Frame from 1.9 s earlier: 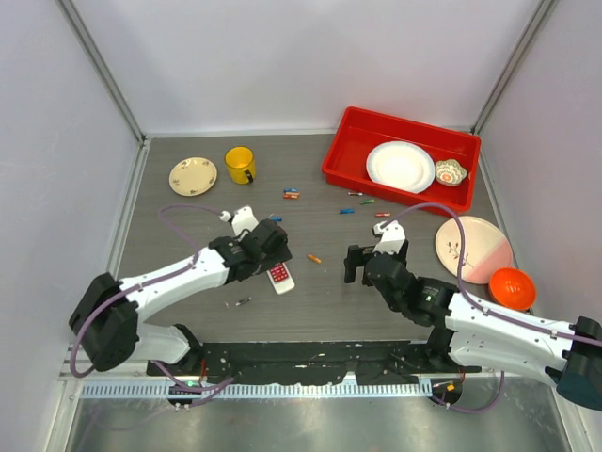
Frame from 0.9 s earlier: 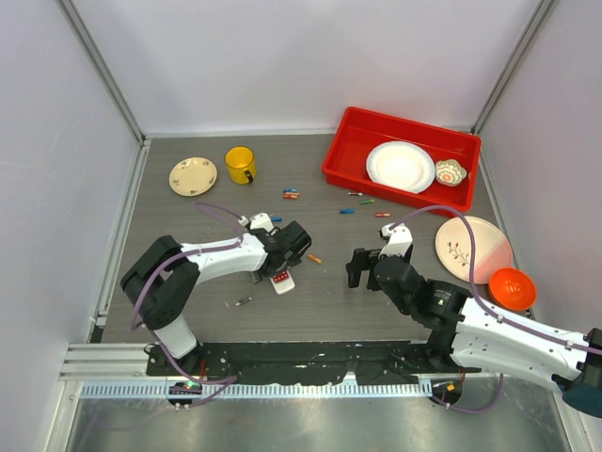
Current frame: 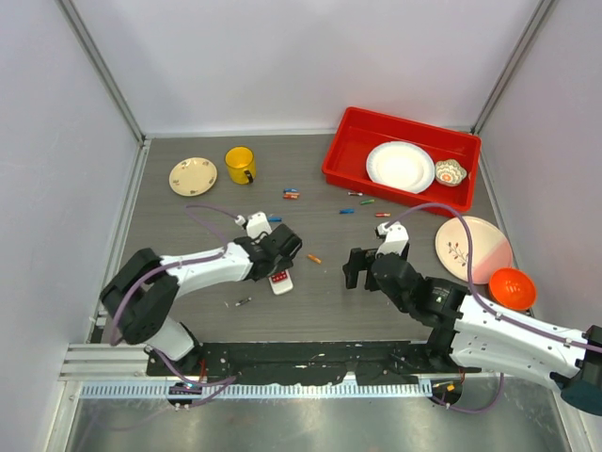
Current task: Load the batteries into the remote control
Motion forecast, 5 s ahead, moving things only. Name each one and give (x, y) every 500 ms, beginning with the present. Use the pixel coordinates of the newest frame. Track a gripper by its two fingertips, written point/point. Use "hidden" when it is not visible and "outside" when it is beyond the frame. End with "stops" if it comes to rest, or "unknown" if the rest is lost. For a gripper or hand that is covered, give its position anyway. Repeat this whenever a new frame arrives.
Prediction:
white remote control with red face: (278, 271) (285, 248) (293, 230) (299, 231) (301, 231) (302, 232) (305, 235) (313, 239) (320, 244) (321, 245) (315, 245)
robot's left gripper: (266, 267)/(283, 260) (277, 231)/(288, 226) (290, 222)/(294, 222) (299, 224)/(299, 224) (301, 223)/(300, 224) (303, 225)/(302, 225) (300, 225)/(303, 224) (288, 222)/(310, 217) (298, 233)/(318, 230) (312, 239)/(324, 237) (322, 236)/(325, 236)
robot's right gripper: (345, 267)/(378, 262) (321, 248)/(343, 245) (309, 255)/(318, 252) (305, 257)/(312, 253) (301, 254)/(307, 250) (300, 253)/(302, 251) (303, 257)/(309, 252) (315, 269)/(333, 258) (320, 267)/(338, 256) stops

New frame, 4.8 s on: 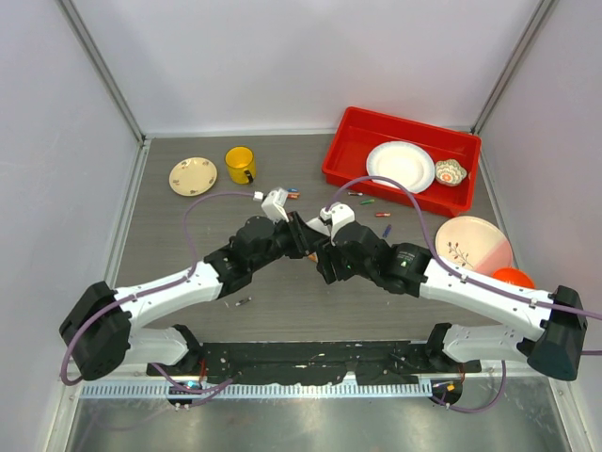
white remote control with red face: (321, 245) (302, 246) (289, 236) (288, 235) stops
small white battery cover: hidden (312, 263) (305, 250) stops
robot's left gripper: (322, 236)/(326, 236) (301, 237)/(305, 236) (287, 227)/(290, 227) (286, 225)/(289, 224) stops
robot's right gripper: (319, 268)/(338, 257) (320, 259)/(347, 249) (317, 254)/(334, 261) (305, 249)/(317, 256) (303, 247)/(311, 252) (303, 247)/(309, 250) stops

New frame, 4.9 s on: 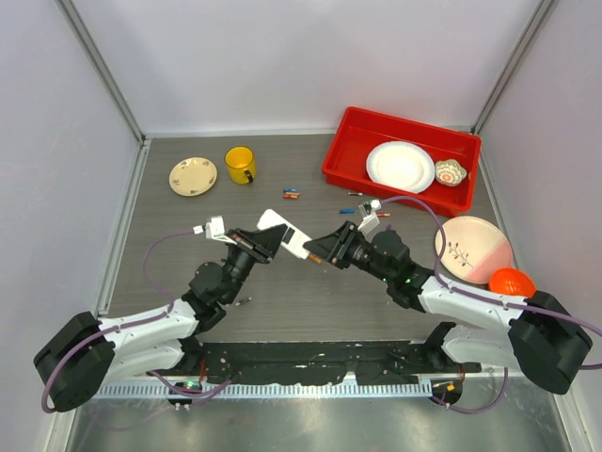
white remote control with red face: (284, 234) (282, 236) (279, 237) (277, 242) (275, 244) (275, 245) (279, 254) (286, 254) (278, 262) (275, 267) (274, 271)
small white battery cover: (302, 248) (309, 249) (330, 249) (340, 266) (343, 268) stops
robot's left gripper: (281, 224)/(284, 224) (281, 227)/(284, 227) (273, 227)/(276, 226) (274, 233)/(277, 233) (272, 235)/(274, 235) (272, 235)/(275, 235) (277, 244)/(280, 243) (287, 246)/(289, 246) (278, 251)/(280, 251) (274, 261)/(276, 261) (275, 262)/(277, 262)
robot's right gripper: (305, 245)/(308, 247) (308, 246)/(309, 246) (337, 240)/(338, 240) (343, 258)/(344, 259) (345, 260)/(347, 261) (347, 265)/(358, 271) (350, 241)/(366, 243) (330, 263)/(348, 260) (314, 253)/(330, 247) (310, 259)/(323, 251) (310, 258)/(321, 252)

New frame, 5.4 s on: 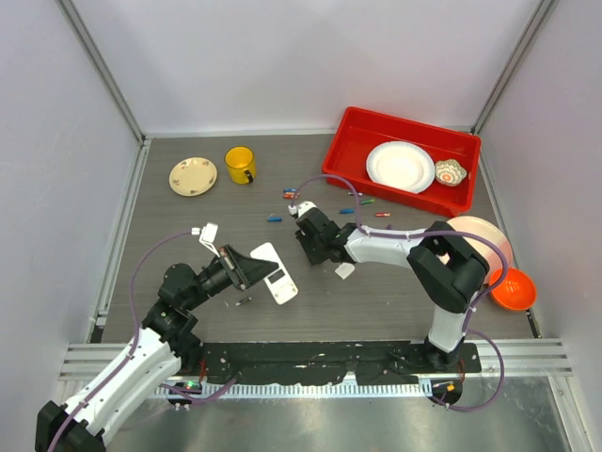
white remote control with red face: (274, 273) (277, 272) (290, 265) (308, 257) (312, 259) (313, 262) (315, 265) (315, 266) stops
orange battery: hidden (327, 255) (334, 252) (342, 254) hidden hidden hidden hidden hidden hidden hidden
robot's left gripper: (275, 263)/(277, 263) (276, 263)/(278, 263) (296, 252)/(298, 251) (315, 248)/(315, 247) (325, 253)/(326, 252) (322, 263)/(323, 262) (322, 262)/(323, 261) (323, 261)/(323, 260) (323, 262)/(324, 261) (322, 262)/(323, 261) (319, 267)/(321, 266)
robot's right gripper: (311, 256)/(317, 252) (316, 252)/(318, 251) (343, 230)/(346, 229) (343, 255)/(345, 253) (321, 269)/(323, 265) (301, 290)/(302, 286) (301, 289)/(302, 285) (304, 291)/(305, 287) (305, 293)/(306, 290) (304, 294)/(305, 290) (302, 300)/(303, 296)

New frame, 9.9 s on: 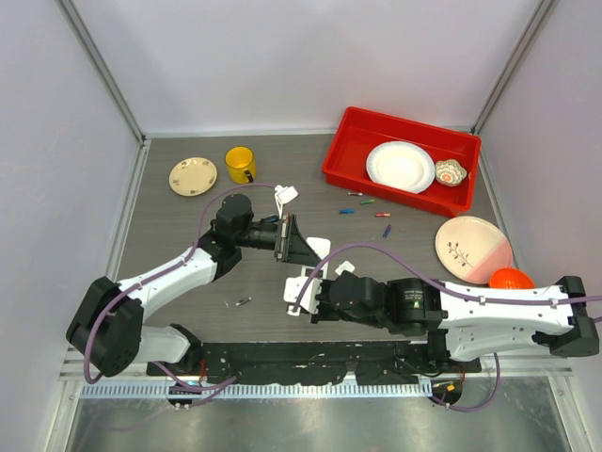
robot's right gripper: (304, 295)/(305, 291) (304, 294)/(305, 290) (305, 295)/(306, 291) (305, 296)/(305, 292) (304, 296)/(304, 292) (302, 296)/(302, 293) (302, 294)/(303, 290) (304, 293)/(305, 287) (304, 294)/(306, 285) (306, 294)/(309, 281) (308, 293)/(312, 278)

